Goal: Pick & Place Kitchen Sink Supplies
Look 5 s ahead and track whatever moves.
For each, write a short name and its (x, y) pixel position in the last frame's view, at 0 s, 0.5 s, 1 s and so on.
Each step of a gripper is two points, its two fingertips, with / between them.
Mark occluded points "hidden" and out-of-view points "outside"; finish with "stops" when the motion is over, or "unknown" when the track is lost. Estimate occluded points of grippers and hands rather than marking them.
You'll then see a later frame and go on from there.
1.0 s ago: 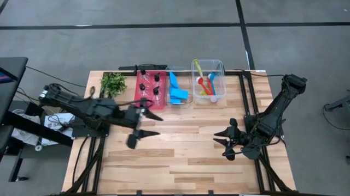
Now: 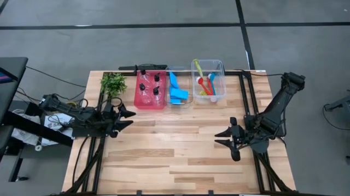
robot's right gripper: (219, 140)/(219, 136) (241, 146)/(237, 141) (265, 105)/(261, 101) (247, 116)/(244, 111) (231, 132)/(229, 128) (226, 130)/(224, 127) stops

